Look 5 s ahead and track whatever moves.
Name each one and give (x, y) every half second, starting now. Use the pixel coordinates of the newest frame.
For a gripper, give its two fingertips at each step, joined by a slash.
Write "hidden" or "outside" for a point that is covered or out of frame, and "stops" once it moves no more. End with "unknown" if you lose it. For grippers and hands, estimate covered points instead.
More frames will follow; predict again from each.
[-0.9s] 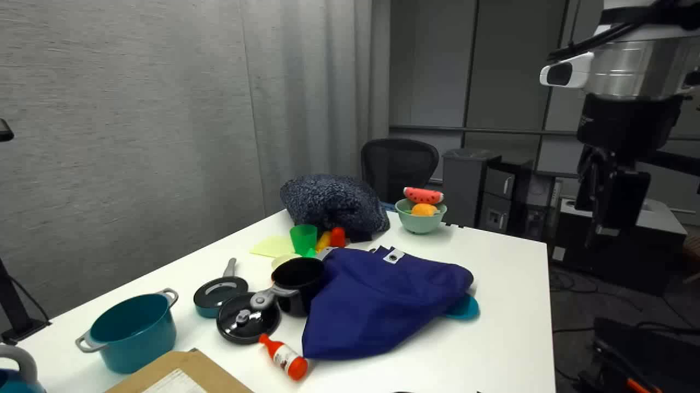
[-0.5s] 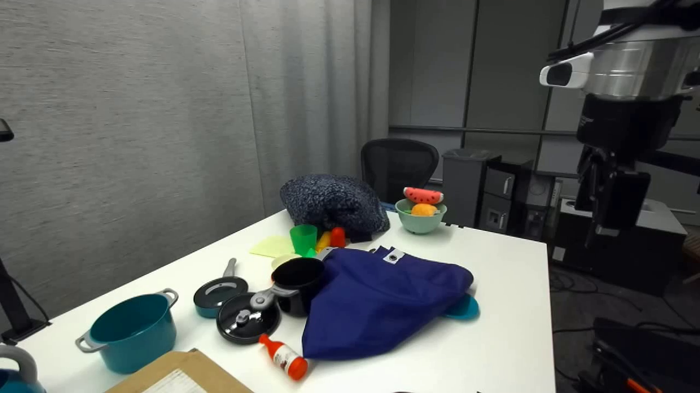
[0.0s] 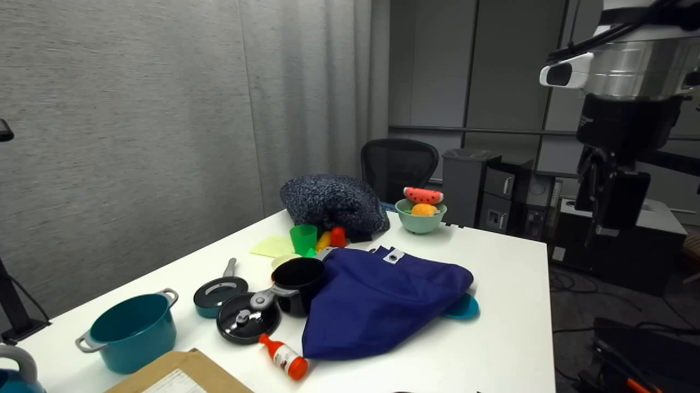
black robot gripper: (602, 247)/(582, 233) (585, 241)/(557, 229) (513, 238)/(520, 227) (477, 238)/(502, 227) (461, 251)/(484, 238) (437, 275)/(454, 257) (415, 296)/(427, 274) (405, 298)/(418, 277) (374, 297)/(390, 276) (368, 304)/(382, 282) (365, 309)/(378, 288)

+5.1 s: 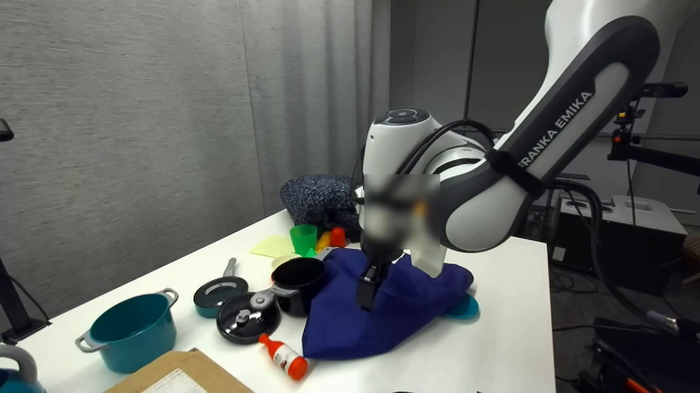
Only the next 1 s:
black robot gripper: (364, 310)/(377, 288) (367, 303)/(372, 294) (370, 317)/(373, 311)

